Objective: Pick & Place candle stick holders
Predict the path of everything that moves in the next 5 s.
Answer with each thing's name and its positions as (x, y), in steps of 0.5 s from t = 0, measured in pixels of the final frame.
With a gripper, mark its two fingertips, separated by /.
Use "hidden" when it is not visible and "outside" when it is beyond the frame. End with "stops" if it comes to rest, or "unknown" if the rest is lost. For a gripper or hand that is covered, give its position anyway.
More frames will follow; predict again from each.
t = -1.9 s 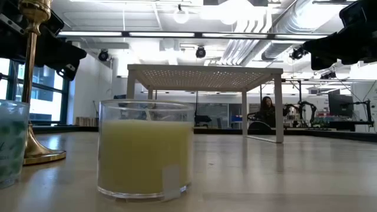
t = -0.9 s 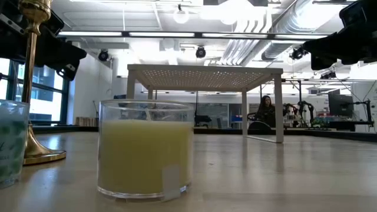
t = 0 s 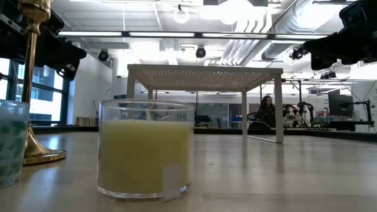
robot's left gripper: (86, 35)/(86, 35) (89, 36)/(89, 36) (90, 37)/(90, 37) (94, 27)/(94, 26) outside outside outside outside outside outside outside
robot's right gripper: (304, 46)/(304, 46) (301, 47)/(301, 47) (301, 48)/(301, 48) (296, 51)/(295, 52) (298, 50)/(293, 55) (299, 49)/(292, 57) (306, 52)/(296, 63) (309, 54)/(298, 65) (309, 54)/(298, 65) (308, 54)/(298, 66) (310, 59)/(299, 70)

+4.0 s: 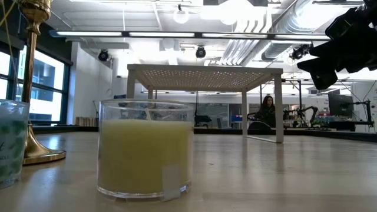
robot's right gripper: (309, 54)/(298, 65) (308, 54)/(298, 66) (310, 59)/(299, 70) (309, 67)/(299, 77) stops

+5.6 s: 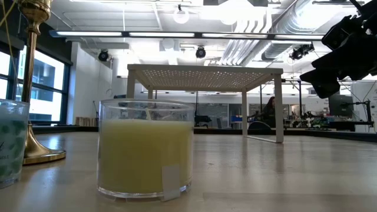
brass candlestick holder: hidden hidden (13, 40) (76, 20) (138, 11) (172, 16) (190, 18) (208, 18) (225, 18) (227, 17) (229, 16)
robot's right gripper: (311, 67)/(300, 78) (311, 67)/(300, 78) (311, 67)/(300, 78) (314, 31)/(299, 45) (317, 2)/(300, 18) outside outside outside/(225, 0) (220, 0)/(219, 6) (221, 5)/(220, 10) (224, 14)/(224, 16)

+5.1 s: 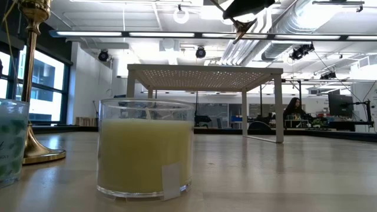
brass candlestick holder: (229, 16) (230, 18) (242, 17) (263, 9) hidden (233, 22) (233, 30) (231, 41) (228, 52) stops
robot's right gripper: (224, 15)/(224, 16) (226, 19)/(226, 19) (237, 29)/(237, 28) outside outside (226, 23)/(226, 23) (235, 39)/(235, 39) (228, 54)/(228, 54) (228, 66)/(228, 66) (226, 68)/(227, 68) (226, 72)/(227, 72)

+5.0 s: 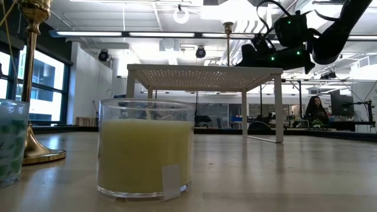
robot's right gripper: (226, 72)/(227, 72) (226, 67)/(228, 69) (225, 60)/(228, 64) (234, 48)/(238, 52) (259, 45)/(263, 49) (266, 43)/(268, 49) (267, 38)/(266, 46) (277, 25)/(269, 36) (280, 29)/(271, 39) (281, 29)/(271, 41) (284, 31)/(273, 42)

